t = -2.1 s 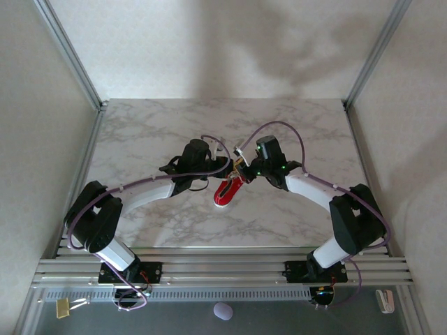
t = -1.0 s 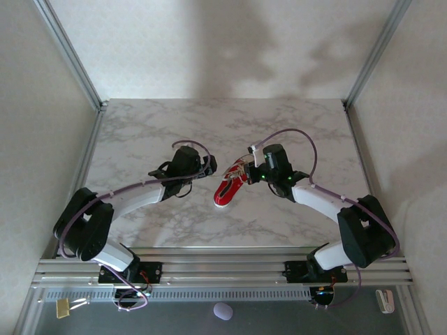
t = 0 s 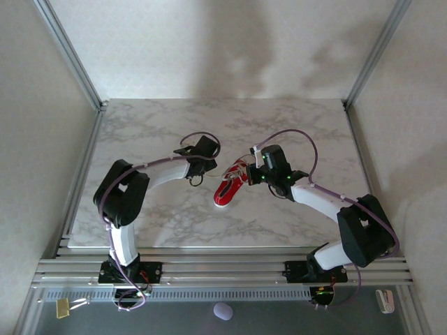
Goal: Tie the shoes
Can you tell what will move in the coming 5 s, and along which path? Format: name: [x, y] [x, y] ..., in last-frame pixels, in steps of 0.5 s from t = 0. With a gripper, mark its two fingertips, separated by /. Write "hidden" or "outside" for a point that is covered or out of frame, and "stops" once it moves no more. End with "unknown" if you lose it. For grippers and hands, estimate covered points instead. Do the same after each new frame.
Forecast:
robot's left gripper: [192, 169]/[208, 161] [199, 172]/[212, 165] [200, 173]/[213, 167] [200, 176]/[212, 169] [202, 178]/[212, 172] [203, 175]/[205, 175] [194, 163]/[194, 162] [159, 158]/[159, 158] [142, 156]/[142, 156] [144, 151]/[144, 151] [138, 150]/[138, 150]
robot's right gripper: [248, 169]/[248, 169] [248, 169]/[248, 169] [248, 169]/[248, 169] [248, 169]/[248, 169] [248, 170]/[248, 170] [248, 171]/[248, 171] [251, 170]/[251, 170] [260, 167]/[260, 167] [278, 173]/[278, 173] [304, 186]/[304, 186] [317, 193]/[317, 193]

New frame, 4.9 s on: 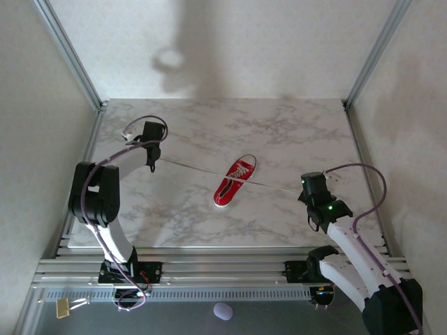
robot's left gripper: [139, 151]/[139, 151] [138, 152]/[138, 152] [142, 175]/[147, 172] [142, 164]/[164, 153] [195, 161]/[216, 168] [230, 170]/[242, 185] [234, 167]/[244, 177] [234, 168]/[234, 168] [229, 166]/[229, 166] stops
robot's right gripper: [316, 192]/[316, 192] [319, 194]/[319, 194] [303, 192]/[303, 192] [293, 170]/[293, 170] [281, 139]/[281, 139] [273, 129]/[273, 129] [270, 128]/[270, 128] [280, 147]/[280, 147] [266, 184]/[280, 187] [250, 177]/[260, 176] [234, 170]/[240, 166]

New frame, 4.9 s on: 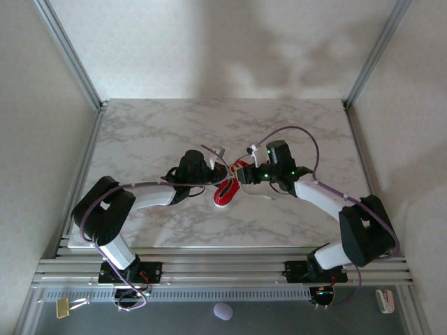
robot's left gripper: [230, 167]/[230, 167] [230, 166]/[230, 166] [226, 164]/[232, 167] [180, 163]/[200, 160] [148, 185]/[163, 174] [146, 188]/[159, 178] [149, 184]/[157, 177] [158, 174]/[158, 174] [173, 148]/[173, 148] [205, 167]/[205, 167] [228, 176]/[228, 177]
robot's right gripper: [237, 173]/[244, 169] [232, 169]/[238, 166] [234, 167]/[234, 167] [236, 166]/[236, 166] [235, 167]/[235, 167] [236, 168]/[236, 168] [236, 169]/[236, 169] [236, 170]/[236, 170] [238, 165]/[238, 165] [236, 159]/[236, 159] [238, 164]/[238, 164]

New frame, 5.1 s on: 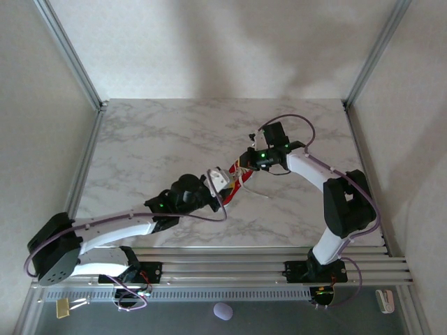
robot's left gripper: [233, 183]/[234, 183] [238, 179]/[249, 196] [209, 160]/[223, 172] [230, 159]/[239, 173] [236, 164]/[240, 172] [240, 167]/[240, 167] [233, 166]/[233, 166] stops
robot's right gripper: [239, 165]/[239, 165] [239, 165]/[239, 165] [242, 168]/[242, 168] [243, 169]/[243, 169] [243, 169]/[243, 169] [242, 170]/[242, 170] [240, 175]/[247, 172] [245, 202]/[255, 198] [243, 212]/[253, 208] [242, 213]/[248, 209] [243, 204]/[243, 204]

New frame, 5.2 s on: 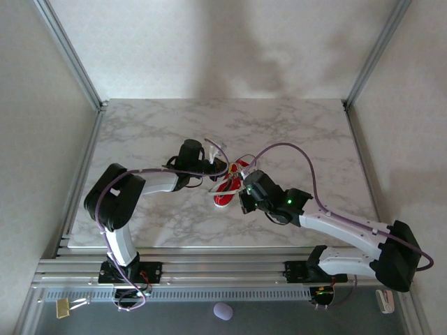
robot's left gripper: [231, 166]/[231, 166] [230, 168]/[230, 168] [230, 168]/[230, 168] [229, 171]/[229, 171] [231, 172]/[231, 172] [231, 174]/[231, 174] [230, 173]/[231, 173] [230, 169]/[230, 169] [231, 169]/[231, 169] [228, 167]/[231, 170] [204, 159]/[218, 162]
robot's right gripper: [243, 193]/[243, 193] [266, 173]/[266, 173] [275, 168]/[275, 168] [265, 158]/[265, 158] [236, 142]/[236, 142] [217, 149]/[217, 149] [227, 150]/[237, 149] [236, 169]/[247, 161] [230, 171]/[237, 164] [233, 167]/[233, 167] [233, 169]/[233, 169]

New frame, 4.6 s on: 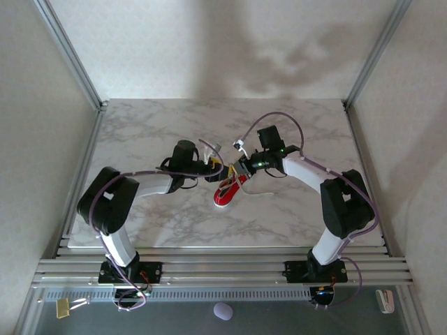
robot's left gripper: [223, 165]/[231, 170] [201, 162]/[215, 164] [204, 189]/[209, 190] [220, 198]/[223, 198] [233, 201]/[236, 202] [211, 179]/[217, 180] [213, 168]/[223, 175] [217, 171]/[225, 179] [221, 173]/[223, 175] [218, 176]/[218, 176] [213, 184]/[213, 184]
robot's right gripper: [233, 167]/[233, 167] [233, 168]/[233, 168] [234, 164]/[234, 164] [237, 164]/[237, 164] [243, 170]/[243, 170] stops

